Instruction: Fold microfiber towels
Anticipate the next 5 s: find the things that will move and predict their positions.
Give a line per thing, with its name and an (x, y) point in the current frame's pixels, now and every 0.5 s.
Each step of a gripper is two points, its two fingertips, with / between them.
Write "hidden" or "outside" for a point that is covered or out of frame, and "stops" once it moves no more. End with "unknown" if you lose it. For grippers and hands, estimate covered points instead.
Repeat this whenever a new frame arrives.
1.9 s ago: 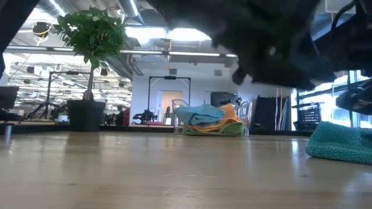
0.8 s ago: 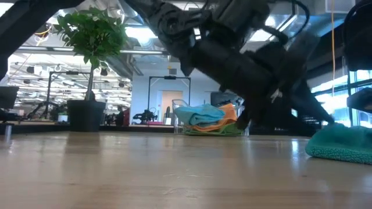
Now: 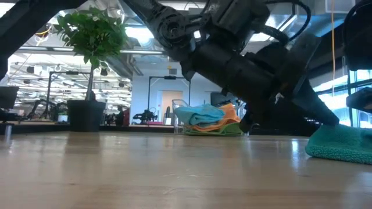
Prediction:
teal microfiber towel: (353, 144) (353, 144) (353, 144) (345, 149) (312, 161) (251, 166) (248, 166) (259, 158) (258, 156) (258, 153) (261, 151)
robot's left gripper: (321, 130)/(338, 121) (325, 130)/(342, 122) (321, 135)/(333, 131) (305, 151)/(305, 151) (226, 168)/(226, 168) (154, 160)/(154, 160) (172, 154)/(172, 154) (171, 154)/(171, 154) (161, 155)/(161, 155) (141, 163)/(141, 163) (121, 175)/(121, 175)
robot's right gripper: outside outside outside outside outside outside/(335, 92) (235, 131)/(217, 116) (236, 156)/(226, 138) (245, 133)/(243, 130) (260, 109)/(257, 104) (276, 114)/(275, 108)

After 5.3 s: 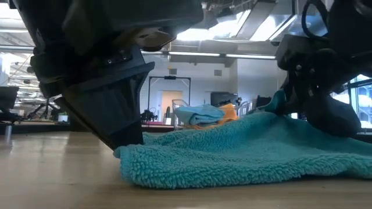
teal microfiber towel: (262, 151) (208, 123) (142, 139) (151, 131) (161, 133) (172, 136) (183, 139) (182, 144) (184, 148) (189, 154) (195, 159)
robot's left gripper: (135, 165)/(135, 165) (105, 97)/(105, 97) (59, 81)/(59, 81) (109, 50)/(109, 50) (123, 38)/(123, 38) (155, 69)/(156, 71) (158, 60)/(163, 65) (130, 45)/(129, 51) (217, 37)/(229, 31) (216, 31)/(231, 14) outside
robot's right gripper: (276, 114)/(274, 104) (285, 74)/(282, 65) (298, 72)/(291, 67) (359, 81)/(327, 77) outside/(370, 153) outside/(352, 146) outside/(309, 162) (361, 194)/(334, 181) (330, 172)/(329, 171) outside (318, 66)/(275, 53)

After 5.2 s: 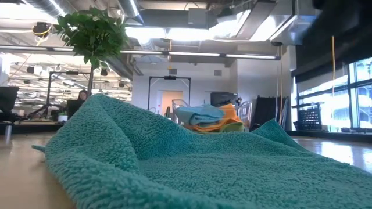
teal microfiber towel: (198, 161) (198, 161) (190, 161) (175, 157) (159, 149) (152, 148) (155, 153) stops
robot's left gripper: outside (316, 93)/(359, 83) (229, 191)/(254, 208) (173, 177)/(181, 194) (116, 147)/(119, 161) (66, 126)/(60, 142) (78, 65)/(61, 73) outside outside (2, 199)/outside outside
robot's right gripper: (340, 58)/(301, 45) (346, 120)/(319, 106) (288, 114)/(270, 106) (270, 141)/(254, 136) (271, 169)/(257, 165) (326, 167)/(295, 166) (317, 134)/(282, 134) (320, 141)/(285, 141) (321, 144)/(286, 143) (340, 144)/(300, 145) (352, 143)/(307, 144)

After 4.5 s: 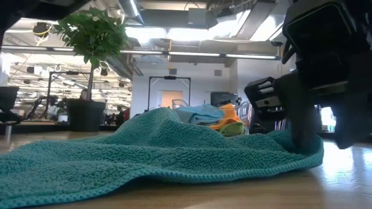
teal microfiber towel: (155, 153) (156, 154) (157, 153) (158, 151) (155, 148) (146, 141) (173, 116) (224, 78) (280, 78) (317, 91) (325, 93)
robot's left gripper: (2, 199)/outside outside outside outside outside outside outside outside outside outside outside
robot's right gripper: (340, 144)/(300, 145) (352, 143)/(307, 144) (350, 137)/(305, 138) (339, 130)/(297, 124) (324, 141)/(282, 114) (322, 147)/(300, 133) (283, 117)/(283, 117) outside outside outside outside

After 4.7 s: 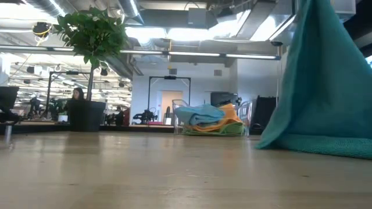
teal microfiber towel: (325, 93) (325, 93) (325, 93) (325, 93) (321, 92) (319, 92) (313, 90) (300, 86) (242, 62) (244, 59) (259, 61)
robot's left gripper: outside outside (288, 24)/(307, 19) (267, 77)/(285, 78) (245, 108)/(261, 112) (236, 118)/(251, 122) (236, 117)/(250, 121) (231, 104)/(231, 104) outside outside outside

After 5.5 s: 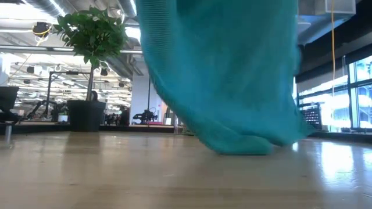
teal microfiber towel: (222, 64) (259, 55) (254, 41) (290, 72) (214, 69) (206, 63) (171, 49) (191, 78) (224, 124) (218, 132) (212, 140)
robot's left gripper: outside outside outside outside outside outside outside outside (108, 73)/(108, 73) (104, 98)/(104, 98) (111, 112)/(111, 112)
robot's right gripper: outside outside outside outside outside (250, 0)/(250, 0) outside (292, 53)/(292, 53) (351, 76)/(350, 76) (287, 93)/(286, 93) (270, 124)/(270, 124)

